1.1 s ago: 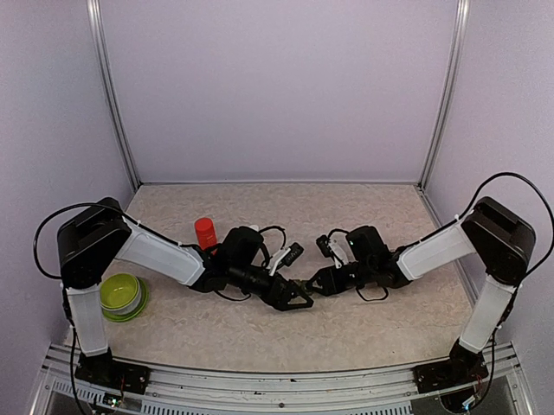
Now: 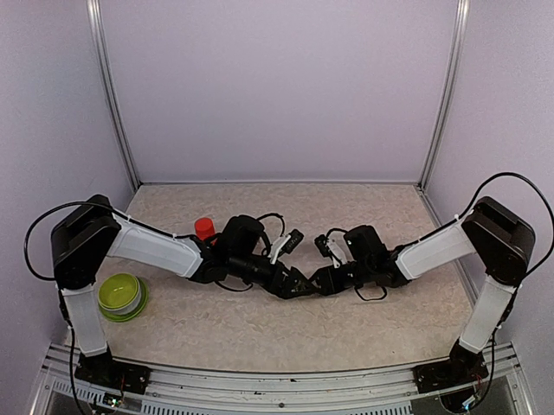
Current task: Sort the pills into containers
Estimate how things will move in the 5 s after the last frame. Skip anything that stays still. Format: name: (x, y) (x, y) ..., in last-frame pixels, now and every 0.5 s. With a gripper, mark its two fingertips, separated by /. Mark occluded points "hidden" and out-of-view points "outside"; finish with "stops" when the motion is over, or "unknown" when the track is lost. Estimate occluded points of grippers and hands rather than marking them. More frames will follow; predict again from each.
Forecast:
green three-compartment pill organizer: (295, 287) (295, 287) (294, 288) (295, 287) (295, 281) (292, 273) (288, 273) stops
robot's left gripper: (298, 282)/(314, 290) (293, 296)/(309, 304) (293, 274)/(308, 281) (296, 281)/(312, 288) (295, 289)/(312, 296) (291, 290)/(308, 296) (275, 256)/(293, 263) (258, 272)/(278, 271) (259, 277)/(278, 274) (265, 275)/(280, 272) (267, 274)/(281, 271)
robot's right gripper: (306, 286)/(316, 283) (306, 286)/(316, 283) (306, 286)/(317, 282) (306, 286)/(316, 282) (306, 286)/(317, 282) (306, 285)/(317, 281) (304, 276)/(317, 258) (302, 294)/(300, 262) (296, 296)/(290, 271) (291, 289)/(286, 268) (291, 286)/(288, 271)

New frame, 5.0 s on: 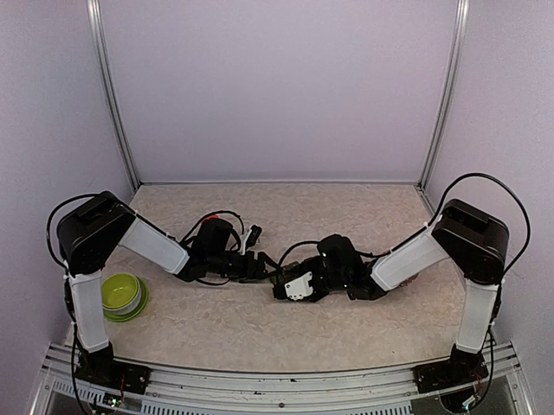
green three-compartment pill organizer: (287, 272) (287, 272) (285, 269) hidden (286, 270) (290, 269) (286, 268) (284, 268) (283, 267) (282, 264) (282, 262)
robot's left gripper: (267, 274)/(281, 271) (268, 275)/(280, 272) (269, 275)/(280, 272) (263, 270)/(281, 266) (265, 268)/(287, 266) (290, 290)/(315, 289) (282, 281)/(308, 278) (277, 275)/(303, 273) (291, 278)/(317, 277) (292, 274)/(318, 273) (260, 239)/(288, 242)
robot's right gripper: (291, 286)/(288, 271) (288, 282)/(286, 272) (286, 281)/(284, 272) (287, 283)/(286, 259) (303, 271)/(316, 233) (327, 260)/(350, 227) (331, 261)/(356, 228) (332, 264)/(356, 232) (334, 265)/(358, 233) (336, 263)/(362, 233) (356, 245)/(390, 228)

